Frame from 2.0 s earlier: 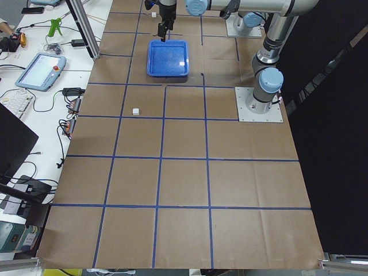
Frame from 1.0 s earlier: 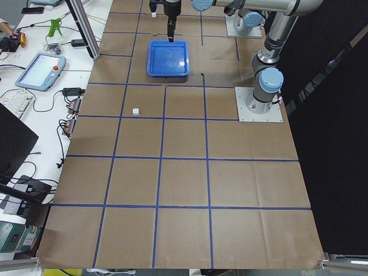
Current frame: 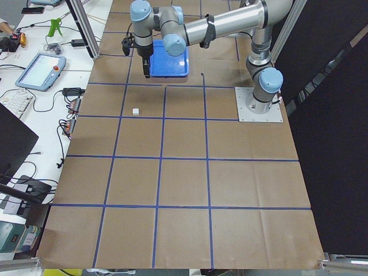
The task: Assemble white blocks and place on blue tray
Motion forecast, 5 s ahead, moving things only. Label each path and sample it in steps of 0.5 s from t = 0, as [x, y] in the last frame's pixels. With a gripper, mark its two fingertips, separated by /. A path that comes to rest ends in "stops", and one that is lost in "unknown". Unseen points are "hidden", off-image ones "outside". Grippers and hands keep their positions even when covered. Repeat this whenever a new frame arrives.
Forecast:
white block: [136, 112] [136, 112] [136, 112] [136, 112] [136, 109] [137, 105] [146, 83] [155, 69] [163, 60] stops
robot's left gripper: [148, 78]/[148, 65] [138, 96]/[138, 84] [134, 110]/[134, 98] [135, 115]/[135, 104] [137, 114]/[137, 109] [138, 108]/[139, 103] [145, 85]/[148, 82] [153, 67]/[158, 66] [161, 62]/[166, 61] [160, 61]/[165, 61] [162, 59]/[168, 60]
robot's right gripper: outside outside outside outside outside outside outside [158, 6]/[147, 6] [160, 12]/[149, 11] [161, 15]/[150, 14] [161, 16]/[150, 15]

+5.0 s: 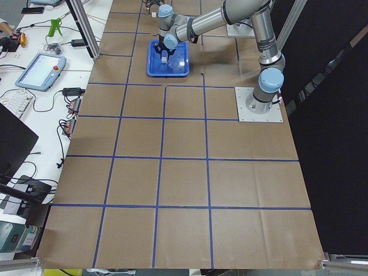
white block: [154, 14] [154, 13] [154, 11] [155, 10] [158, 9] [160, 9] [159, 19] [160, 33] [160, 40] [160, 47] [161, 50]
robot's left gripper: [162, 59]/[168, 60] [158, 56]/[171, 58] [154, 48]/[168, 49] [159, 44]/[174, 42] [164, 44]/[177, 38] [174, 42]/[180, 32] [177, 42]/[177, 31] [175, 46]/[173, 33] stops
robot's right gripper: [161, 16]/[150, 15] [159, 17]/[153, 17] [158, 16]/[154, 16] [157, 8]/[152, 8] [160, 3]/[155, 3] [164, 11]/[159, 11] [163, 22]/[158, 22] [163, 35]/[158, 35] [164, 47]/[159, 46] [164, 51]/[159, 51] [164, 53]/[159, 52]

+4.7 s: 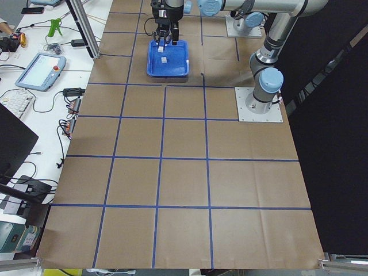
white block: [160, 49] [161, 51] [161, 53] [162, 54] [162, 54] stops
robot's right gripper: [164, 52]/[159, 51] [165, 54]/[160, 53] [165, 55]/[160, 54] [165, 56]/[160, 55] [165, 57]/[160, 56] stops

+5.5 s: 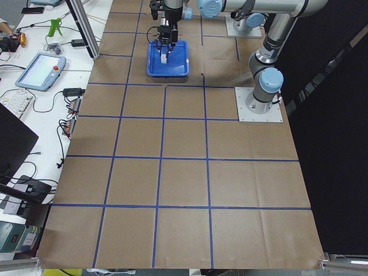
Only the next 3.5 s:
robot's right gripper: [168, 59]/[161, 58] [169, 55]/[157, 53] [169, 46]/[157, 44] [169, 32]/[158, 30] [167, 14]/[158, 10] outside outside outside

